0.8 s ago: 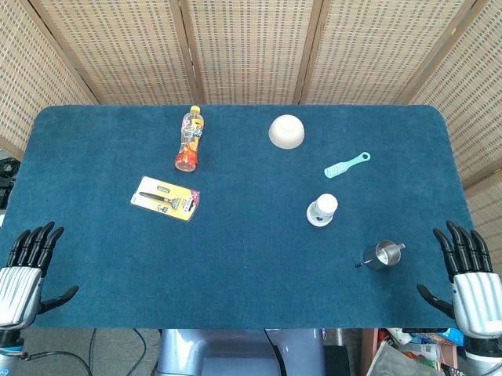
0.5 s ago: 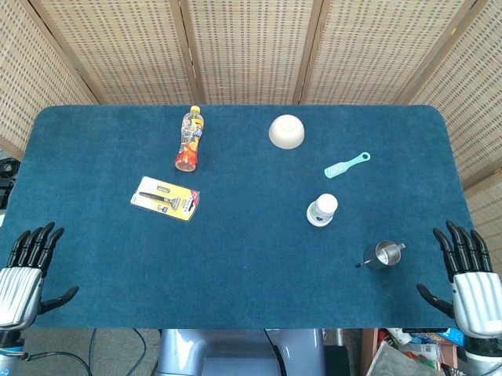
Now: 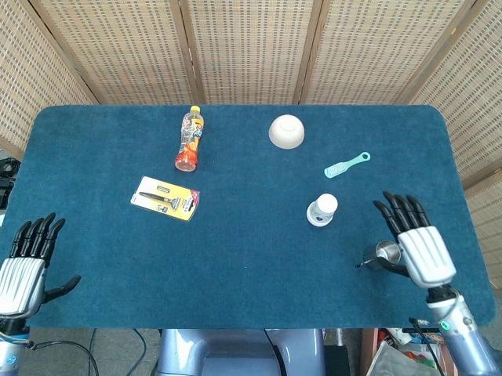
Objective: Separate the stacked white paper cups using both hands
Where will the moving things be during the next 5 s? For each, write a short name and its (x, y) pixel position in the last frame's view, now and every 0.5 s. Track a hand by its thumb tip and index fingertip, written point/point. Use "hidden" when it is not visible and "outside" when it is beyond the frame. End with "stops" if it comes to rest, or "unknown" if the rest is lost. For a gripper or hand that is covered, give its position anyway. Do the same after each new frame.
white paper cup with blue flower: (322, 209) (322, 209) (322, 209) (322, 210) (306, 208) (286, 200) (270, 192) (254, 191) (249, 194) stops
white paper cup with blue flower: (322, 211) (322, 211) (322, 211) (320, 212) (304, 209) (284, 201) (268, 193) (252, 192) (246, 194) (244, 197) (244, 198)
left robot hand: (80, 277)/(64, 219) (78, 268)/(60, 211) (76, 266)/(59, 209) (79, 267)/(64, 210) (94, 247)/(86, 190) (143, 211)/(146, 162) (191, 194)/(200, 154) (205, 195)/(214, 166) (218, 196)/(223, 179) (221, 198)/(227, 184) (222, 199)/(227, 185)
right robot hand: (378, 258)/(374, 202) (333, 231)/(320, 179) (319, 224)/(308, 186) (320, 223)/(316, 195) (305, 219)/(306, 195) (286, 209)/(291, 185) (271, 199)/(278, 176) (256, 197)/(263, 175) (250, 199)/(257, 177) stops

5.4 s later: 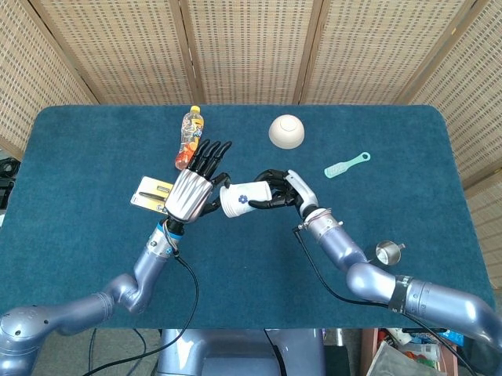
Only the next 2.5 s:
white paper cup with blue flower: (247, 197) (258, 191) (276, 189) (294, 194) (311, 200) (309, 206)
white paper cup with blue flower: (244, 198) (233, 195) (209, 193) (186, 197) (174, 209) (198, 219)
left robot hand: (222, 199)/(227, 186) (212, 197)/(217, 182) (191, 193)/(197, 178) (173, 193)/(180, 178) (167, 201)/(176, 182) (150, 184)/(161, 144)
right robot hand: (249, 203)/(256, 180) (258, 195)/(266, 174) (274, 193)/(282, 173) (291, 201)/(298, 179) (308, 209)/(311, 186) (325, 216)/(323, 162)

